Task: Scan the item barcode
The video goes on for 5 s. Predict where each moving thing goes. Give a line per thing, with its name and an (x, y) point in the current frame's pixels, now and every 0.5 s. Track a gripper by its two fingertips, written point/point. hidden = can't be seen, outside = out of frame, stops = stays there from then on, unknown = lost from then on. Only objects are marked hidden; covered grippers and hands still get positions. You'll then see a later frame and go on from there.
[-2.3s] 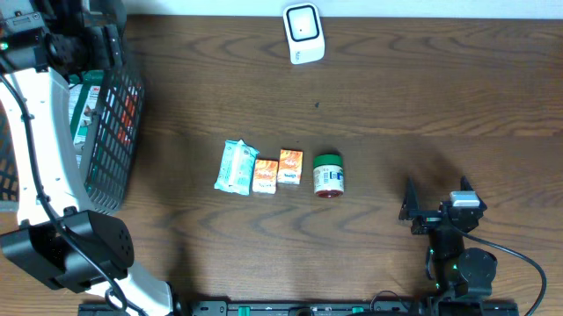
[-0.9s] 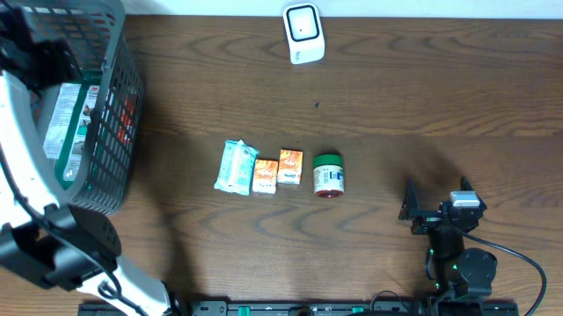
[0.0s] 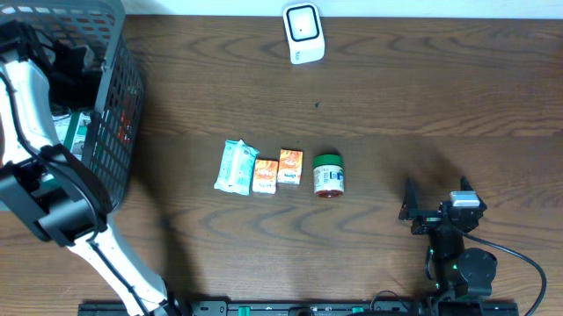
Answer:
red stick sachet: (126, 118) (126, 118) (126, 118) (126, 118) (124, 118) (121, 116) (118, 115) (113, 113) (99, 104) (55, 64) (106, 80)
robot's left gripper: (87, 108)/(120, 103) (101, 115)/(126, 114) (107, 115)/(128, 115) (111, 116)/(129, 116) (111, 114)/(123, 113) (102, 112)/(120, 110) (101, 101)/(122, 99) (108, 102)/(126, 102) (114, 103)/(116, 103) (72, 54)/(74, 54) (86, 67)/(88, 66)

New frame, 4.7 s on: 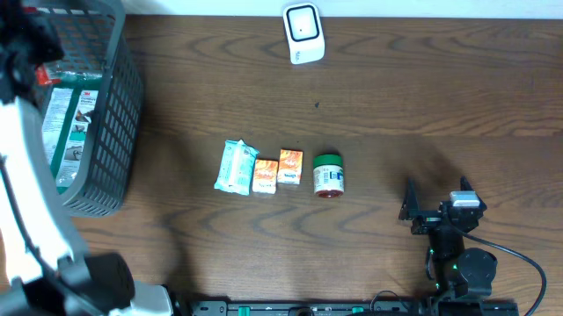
red stick sachet: (38, 47) (152, 101) (209, 134) (249, 162) (252, 165) stops
robot's left gripper: (30, 27)/(33, 27) (154, 94)/(156, 94) (237, 141)/(238, 140) (245, 151)/(248, 150) (247, 157)/(251, 156) (228, 154)/(261, 152) (117, 89)/(161, 76) (5, 98)/(47, 71) (46, 121)/(84, 108) (59, 139)/(97, 131) (54, 137)/(93, 130)

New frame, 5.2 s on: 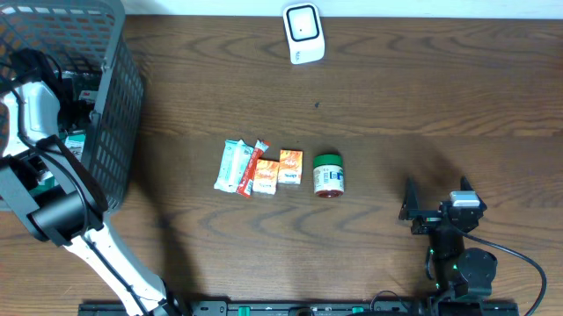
green and white 3M packet: (63, 133) (63, 133) (63, 133) (50, 121) (22, 94) (43, 77) (148, 96) (225, 131) (241, 146) (254, 158) (254, 158)
robot's left gripper: (52, 135)/(95, 128) (60, 147)/(101, 140) (55, 150)/(96, 141) (59, 146)/(80, 141) (43, 126)/(45, 125) outside (159, 109)/(161, 109) (233, 148)/(235, 148) (257, 156)/(263, 155) (253, 154)/(281, 147) (191, 134)/(229, 120)

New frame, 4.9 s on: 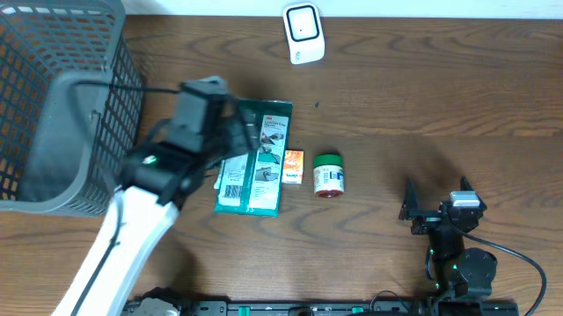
robot's left gripper: (212, 134)/(249, 123) (162, 138)/(200, 120) stops
robot's right gripper: (409, 180)/(458, 178) (409, 180)/(458, 178) (409, 180)/(458, 178) (409, 180)/(458, 178) (409, 180)/(458, 178) (409, 180)/(458, 178) (409, 180)/(458, 178) (410, 178)/(456, 180) (413, 172)/(459, 174) (413, 144)/(460, 142) (390, 156)/(430, 164)

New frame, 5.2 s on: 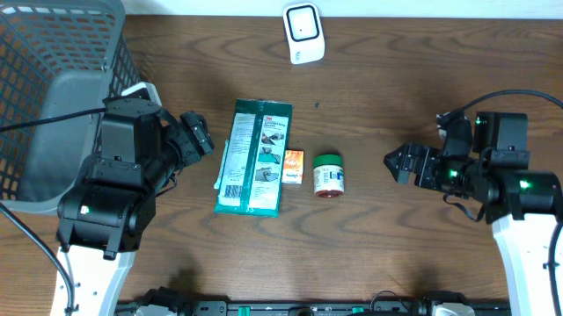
small jar with green lid: (328, 176) (328, 176) (328, 176) (328, 176) (328, 176) (328, 176) (328, 176) (328, 176) (329, 175) (331, 171) (332, 150)
robot's right gripper: (386, 158)/(424, 167) (378, 158)/(407, 165) (341, 145)/(385, 146) (319, 153)/(359, 152) (314, 155)/(353, 154) (307, 158)/(345, 158) (310, 164)/(344, 165) (311, 166)/(342, 167) (314, 167)/(338, 167) (315, 161)/(339, 160) (317, 136)/(342, 135)

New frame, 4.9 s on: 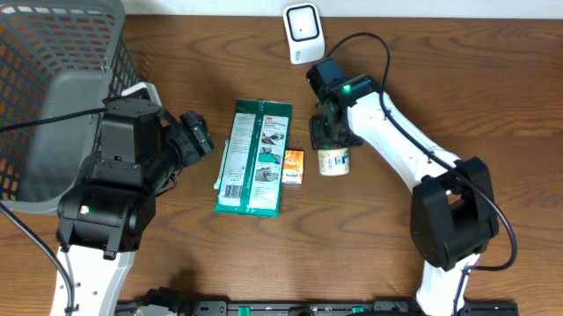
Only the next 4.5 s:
small jar with green lid: (333, 155) (329, 129) (324, 112) hidden hidden hidden (321, 119) hidden hidden hidden
robot's right gripper: (318, 143)/(342, 141) (314, 113)/(339, 111) (306, 93)/(331, 91) (305, 97)/(329, 96) (310, 111)/(334, 110) (315, 117)/(339, 116) (310, 102)/(335, 104) (333, 93)/(357, 97) (343, 90)/(367, 95) (340, 97)/(368, 102)

